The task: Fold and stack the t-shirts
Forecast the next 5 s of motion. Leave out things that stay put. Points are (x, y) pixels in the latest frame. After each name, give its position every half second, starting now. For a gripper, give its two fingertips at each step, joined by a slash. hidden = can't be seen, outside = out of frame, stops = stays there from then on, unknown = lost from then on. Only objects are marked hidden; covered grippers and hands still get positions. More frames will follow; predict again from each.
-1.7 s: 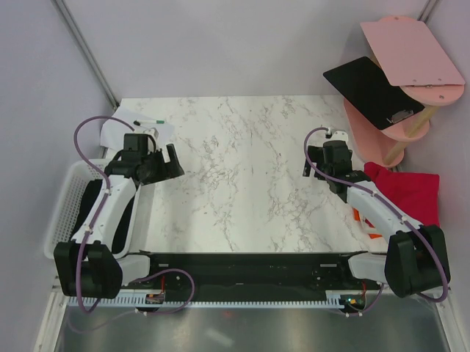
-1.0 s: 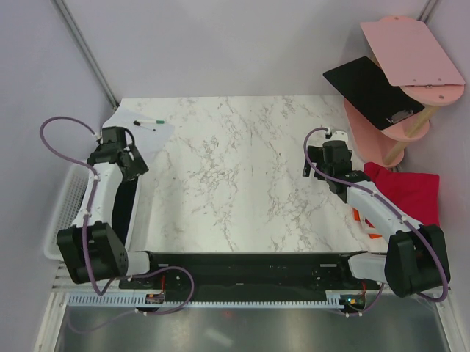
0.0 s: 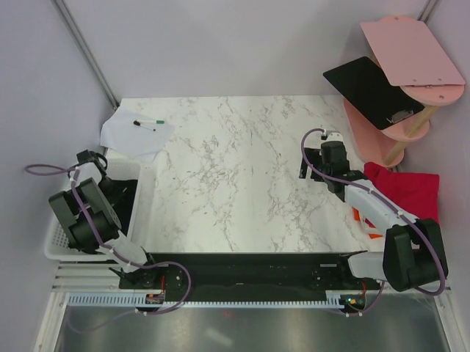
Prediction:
black t-shirt: (104, 214) (103, 198) (155, 165) (218, 182) (245, 202) (235, 199) (236, 196) (237, 191) (289, 164) (335, 152) (319, 156)
robot's left gripper: (125, 206)/(125, 206) (105, 182)/(105, 182) (155, 143)/(155, 143) (235, 138)/(235, 138) (204, 178)/(204, 178) (187, 172)/(209, 163) (180, 167)/(203, 158) (169, 166)/(193, 157) (162, 169)/(187, 160) (157, 171)/(182, 163) (155, 173)/(180, 166)
robot's right gripper: (302, 169)/(326, 171) (300, 173)/(323, 175) (299, 173)/(322, 175) (303, 172)/(327, 175) (300, 175)/(323, 178) (277, 191)/(295, 195) (261, 197)/(274, 200) (273, 177)/(273, 177) (352, 86)/(352, 86) (383, 59)/(383, 59) (330, 59)/(330, 59)

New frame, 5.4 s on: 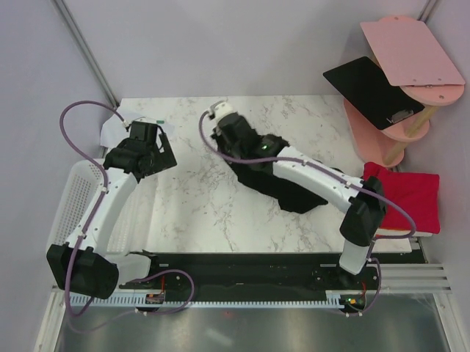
black t-shirt: (278, 177) (219, 215) (219, 216) (219, 216) (221, 212) (239, 181) (256, 161) (257, 173) (257, 173) (257, 173) (253, 174)
robot's left gripper: (144, 172)/(169, 162) (135, 174)/(160, 165) (150, 180)/(174, 172) (149, 182)/(174, 173) (148, 182)/(173, 175) (149, 184)/(173, 176) (150, 186)/(174, 178) (182, 175)/(205, 171) (213, 171)/(233, 168) (228, 173)/(246, 172) (235, 173)/(235, 173)
robot's right gripper: (223, 146)/(223, 146) (162, 240)/(178, 221) (237, 149)/(262, 143) (238, 165)/(259, 158) (240, 173)/(240, 173) (259, 125)/(259, 125) (279, 157)/(279, 157) (278, 193)/(301, 193) (277, 179)/(301, 180) (279, 180)/(303, 181) (281, 181)/(306, 181)

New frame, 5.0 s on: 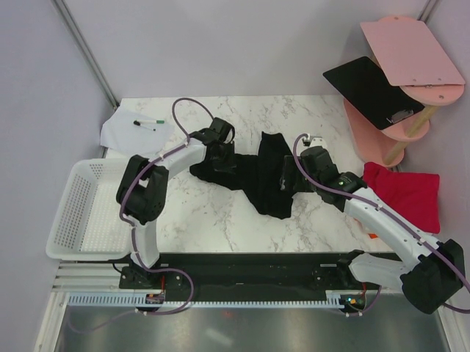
black t-shirt: (253, 174) (245, 175) (245, 175) (245, 175) (245, 175) (245, 175) (245, 175) (245, 175) (240, 172) (228, 170) (221, 174)
robot's left gripper: (234, 172)/(234, 172) (220, 160)/(235, 160) (203, 183)/(216, 181) (211, 182)/(222, 178) (215, 181)/(225, 177) (214, 175)/(224, 172) (214, 182)/(225, 178) (222, 175)/(222, 175) (217, 139)/(217, 139) (195, 111)/(195, 111) (168, 117)/(168, 117)
robot's right gripper: (281, 181)/(306, 182) (281, 183)/(305, 184) (278, 186)/(301, 186) (277, 187)/(300, 187) (276, 189)/(299, 189) (275, 191)/(297, 192) (275, 193)/(298, 194) (274, 195)/(297, 195) (273, 190)/(296, 191) (267, 170)/(287, 171) (252, 172)/(272, 174)

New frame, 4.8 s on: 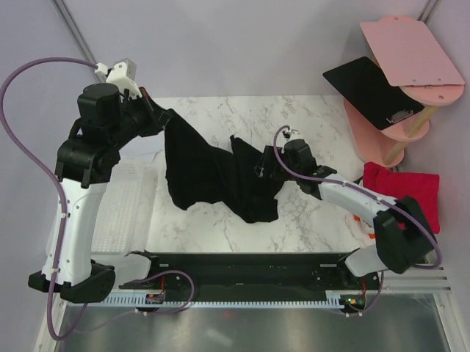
black t-shirt: (222, 172) (218, 177) (215, 181) (213, 181) (212, 182) (226, 184) (235, 186) stops
robot's left gripper: (170, 113)/(170, 113) (168, 123)/(168, 123) (169, 131)/(169, 131) (167, 131)/(167, 131) (156, 134)/(156, 134) (154, 144)/(154, 144) (161, 144)/(161, 144) (163, 150)/(163, 150) (164, 152)/(164, 152) (164, 153)/(164, 153) (164, 156)/(164, 156)
robot's right gripper: (256, 169)/(276, 171) (243, 165)/(261, 166) (231, 162)/(245, 162) (237, 168)/(237, 168) (278, 114)/(278, 114) (313, 173)/(313, 173) (278, 153)/(283, 153) (279, 142)/(300, 146) (285, 161)/(298, 172) (281, 164)/(289, 173) (283, 161)/(283, 161)

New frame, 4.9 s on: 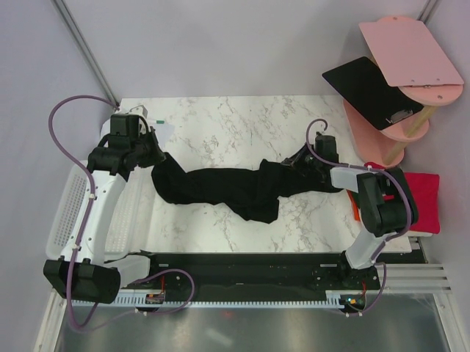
black t-shirt: (236, 186) (244, 173) (241, 170) (250, 212) (246, 210) (245, 202) (248, 190) (248, 192) (248, 199) (249, 204) (251, 207)
robot's left gripper: (164, 156)/(164, 156) (154, 137)/(154, 137) (90, 132)/(90, 132) (41, 161)/(41, 161) (135, 84)/(135, 84) (180, 106)/(180, 106) (182, 98)/(182, 98) (181, 121)/(181, 121) (175, 133)/(175, 133) (173, 158)/(173, 158) (174, 184)/(174, 184)
robot's right gripper: (283, 163)/(283, 163) (308, 110)/(308, 110) (390, 119)/(390, 119) (469, 154)/(469, 154) (351, 123)/(351, 123) (303, 135)/(303, 135) (313, 108)/(313, 108) (316, 119)/(316, 119) (322, 130)/(322, 130) (325, 148)/(325, 148) (323, 156)/(330, 158)

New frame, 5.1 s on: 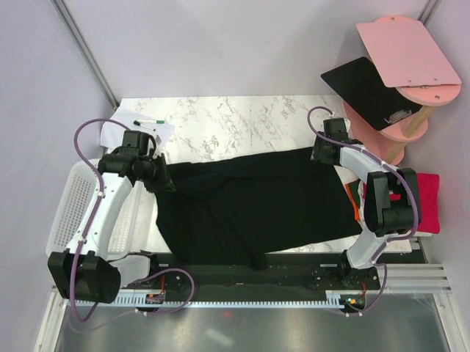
robot's left gripper: (174, 188)/(175, 188) (160, 192)/(184, 184) (182, 169)/(182, 169) (185, 177)/(185, 177) (184, 177)/(184, 177) (185, 180)/(185, 180) (185, 182)/(185, 182) (184, 187)/(184, 187) (180, 185)/(180, 185) stops
robot's right gripper: (317, 158)/(336, 162) (303, 153)/(327, 155) (266, 163)/(278, 163) (221, 195)/(230, 195) (207, 193)/(216, 194) (202, 187)/(210, 188) (196, 185)/(204, 184) (195, 185)/(204, 184) (207, 193)/(213, 192) (211, 200)/(214, 200) (208, 199)/(214, 199)

